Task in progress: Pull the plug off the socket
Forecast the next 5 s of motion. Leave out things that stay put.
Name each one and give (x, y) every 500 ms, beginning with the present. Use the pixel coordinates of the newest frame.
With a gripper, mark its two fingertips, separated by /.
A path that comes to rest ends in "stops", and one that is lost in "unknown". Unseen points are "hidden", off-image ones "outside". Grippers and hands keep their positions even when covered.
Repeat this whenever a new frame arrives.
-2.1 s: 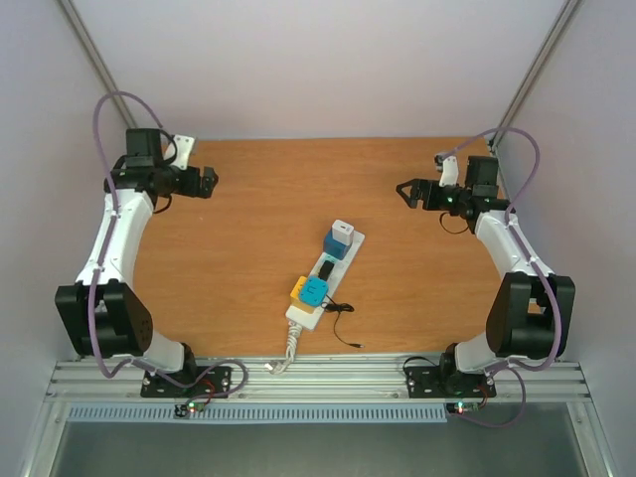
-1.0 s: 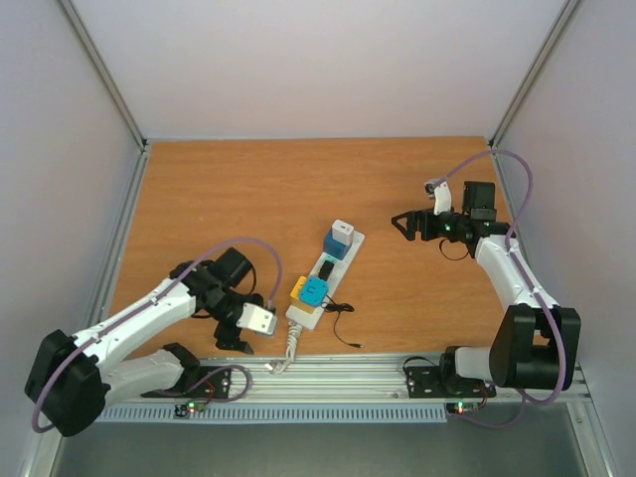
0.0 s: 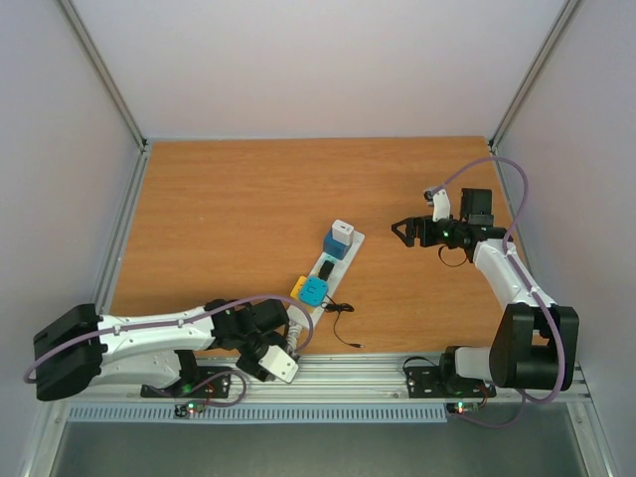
white power strip: (325, 279) (328, 270) (333, 252) (331, 247) (331, 247) (331, 247) (331, 247) (331, 247) (331, 247) (332, 254) (335, 270)
light blue plug adapter: (313, 291) (312, 280) (309, 257) (297, 240) (297, 240) (297, 240) (297, 239) (297, 235) (296, 227) (298, 231) (301, 246)
yellow cube adapter: (305, 294) (305, 282) (305, 258) (296, 241) (296, 241) (296, 241) (296, 241) (296, 241) (297, 240) (298, 246) (301, 260)
robot's left gripper: (285, 359)/(273, 378) (281, 349)/(274, 361) (267, 315)/(265, 328) (250, 283)/(251, 297) (252, 241)/(261, 277) (279, 232)/(286, 261) (293, 232)/(296, 254) (297, 227)/(299, 241) (298, 225)/(299, 232) (300, 226)/(300, 231) (304, 244)/(303, 249)
robot's right gripper: (393, 230)/(416, 212) (393, 230)/(416, 212) (392, 230)/(414, 211) (389, 225)/(409, 206) (389, 204)/(408, 179) (388, 186)/(408, 165) (388, 186)/(410, 168) (390, 185)/(413, 167) (391, 186)/(414, 167) (390, 187)/(412, 167) (382, 198)/(400, 173)

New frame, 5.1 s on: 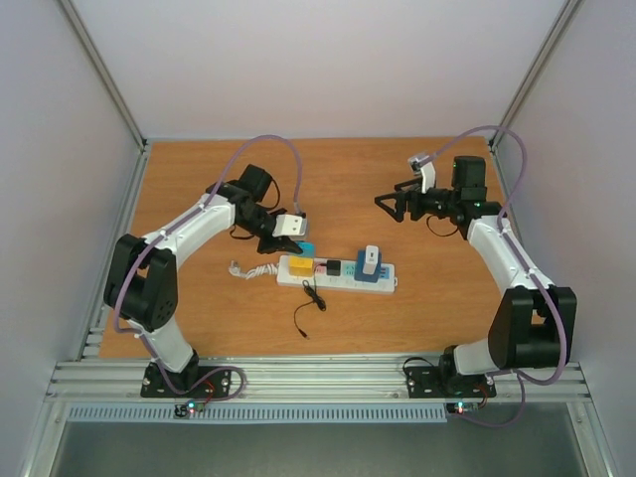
robot's right gripper: (376, 204)/(392, 178) (350, 226)/(363, 194) (321, 255)/(329, 221) (306, 268)/(313, 234) (310, 269)/(314, 240) (305, 282)/(305, 263) (299, 280)/(297, 263) stops

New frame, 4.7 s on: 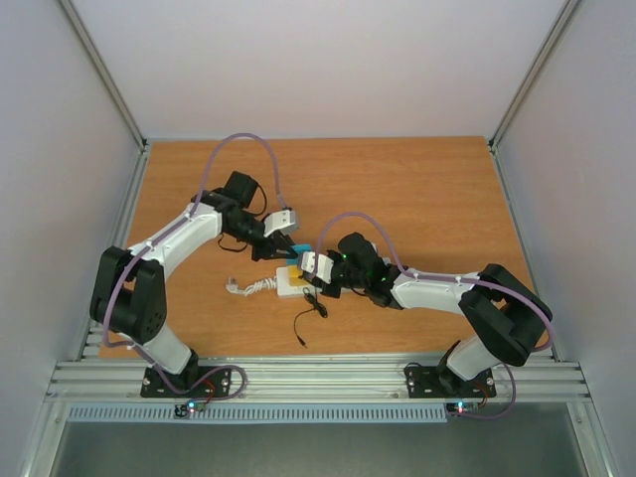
light blue plug adapter: (299, 254) (299, 247) (284, 214) (270, 169) (277, 192) (284, 207) (288, 215) (288, 217) (288, 214) (279, 178) (284, 157)
robot's left gripper: (298, 251)/(298, 256) (299, 246)/(299, 250) (279, 213)/(281, 217) (264, 167)/(266, 170) (271, 188)/(272, 193) (284, 210)/(284, 215) (284, 212)/(283, 216) (280, 210)/(280, 218) (278, 213)/(277, 218) (267, 179)/(268, 183) (272, 157)/(274, 159)
robot's right gripper: (300, 275)/(299, 267) (300, 276)/(300, 267) (293, 270)/(293, 253) (300, 223)/(303, 203) (305, 202)/(306, 182) (296, 216)/(295, 202) (294, 214)/(293, 208) (295, 216)/(294, 210) (295, 218)/(293, 204) (310, 201)/(314, 180) (307, 184)/(307, 173)

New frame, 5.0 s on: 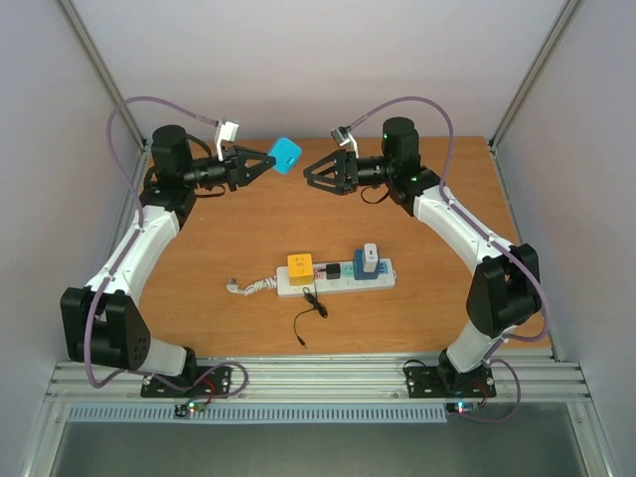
light blue plug adapter: (284, 155) (293, 160) (299, 166) (305, 170) (307, 172) (306, 176) (305, 180) (303, 187) (263, 174) (207, 160) (186, 164)
robot's left gripper: (274, 157)/(276, 159) (284, 163)/(286, 165) (290, 168)/(291, 172) (293, 171)/(294, 174) (295, 173)/(296, 176) (294, 178)/(295, 180) (293, 185)/(295, 186) (291, 189)/(293, 191) (264, 185)/(266, 185) (196, 164)/(199, 163) (179, 169)/(182, 168)
robot's right gripper: (307, 183)/(307, 173) (307, 176)/(304, 168) (307, 172)/(303, 166) (310, 176)/(304, 170) (309, 178)/(302, 170) (306, 183)/(300, 173) (304, 185)/(300, 172) (302, 173)/(300, 153) (319, 144)/(329, 122) (326, 152)/(340, 131) (328, 159)/(344, 137)

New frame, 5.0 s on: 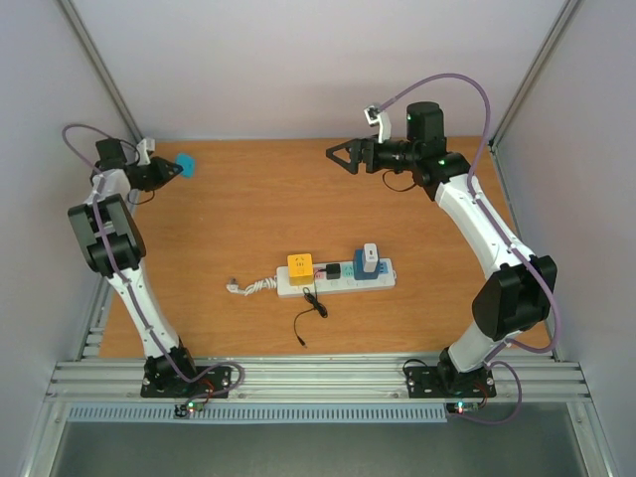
light blue plug adapter: (185, 165) (189, 177) (190, 180) (190, 180) hidden (190, 180) stops
robot's left gripper: (180, 170)/(183, 168) (182, 181)/(189, 174) (166, 182)/(187, 171) (155, 147)/(186, 153) (192, 157)/(217, 180) (263, 222)/(271, 254) (285, 242)/(288, 276) (290, 245)/(292, 276) (294, 252)/(294, 282) stops
robot's right gripper: (328, 159)/(345, 137) (328, 163)/(345, 141) (329, 169)/(344, 145) (334, 186)/(344, 153) (338, 199)/(342, 157) (327, 248)/(318, 214) (332, 269)/(323, 245) (328, 276)/(320, 256) (332, 275)/(325, 258) stops

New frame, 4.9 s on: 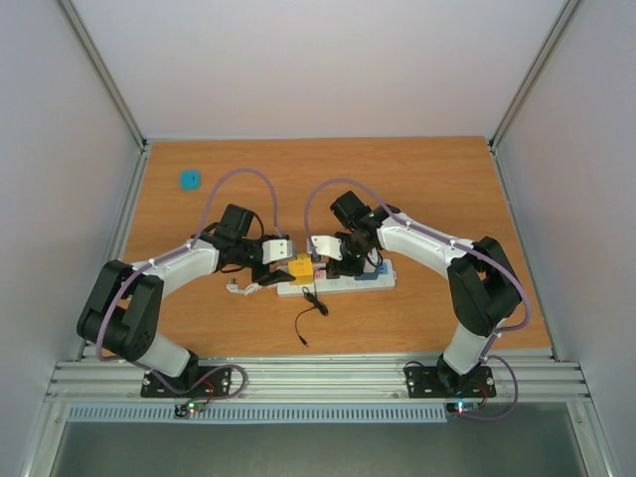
yellow cube adapter: (300, 269) (301, 268) (301, 269) (300, 271) (299, 271) (301, 270) (282, 251) (249, 222) (205, 205) (178, 205) (167, 208)
robot's left gripper: (295, 256)/(295, 278) (295, 256)/(296, 277) (295, 257)/(296, 279) (294, 259)/(296, 280) (293, 259)/(294, 283) (296, 256)/(297, 280) (271, 240)/(276, 262) (239, 210)/(250, 229) (190, 193)/(203, 209) (166, 194)/(180, 209) (159, 199)/(173, 213)
robot's right gripper: (330, 272)/(326, 262) (330, 272)/(326, 263) (331, 272)/(327, 263) (330, 274)/(326, 264) (330, 274)/(326, 265) (330, 274)/(326, 264) (329, 274)/(326, 265) (331, 283)/(324, 261) (329, 285)/(319, 251) (325, 282)/(316, 248) (324, 279)/(315, 244)

